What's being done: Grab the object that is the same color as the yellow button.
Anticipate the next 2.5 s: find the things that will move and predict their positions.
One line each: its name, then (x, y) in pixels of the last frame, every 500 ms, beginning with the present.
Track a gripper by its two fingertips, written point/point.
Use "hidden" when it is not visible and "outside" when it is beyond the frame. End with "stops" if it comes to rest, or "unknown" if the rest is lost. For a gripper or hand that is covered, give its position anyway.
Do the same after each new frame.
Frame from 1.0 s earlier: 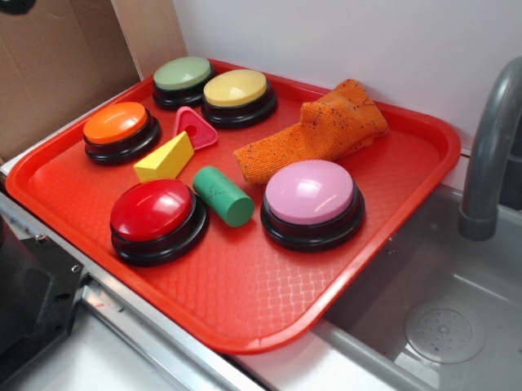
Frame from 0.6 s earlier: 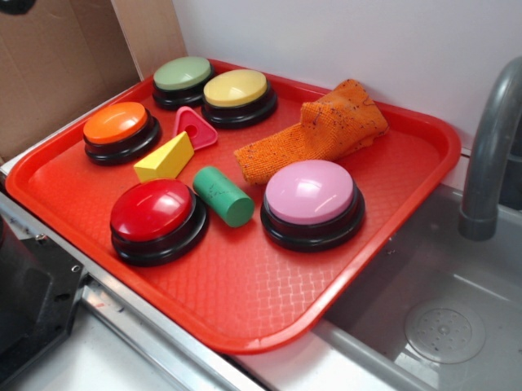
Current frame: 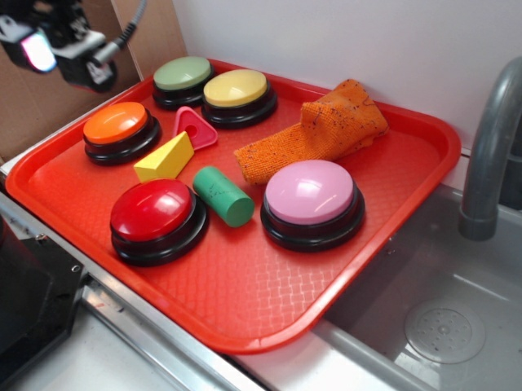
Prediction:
yellow triangular block: (165, 159) (165, 159) (165, 159) (160, 160) (151, 160) (143, 121)
robot's right gripper: (53, 70)/(102, 82) (102, 112)/(155, 116) (135, 144)/(189, 146) (151, 175)/(195, 171) (149, 171)/(181, 172) (146, 131)/(172, 141)

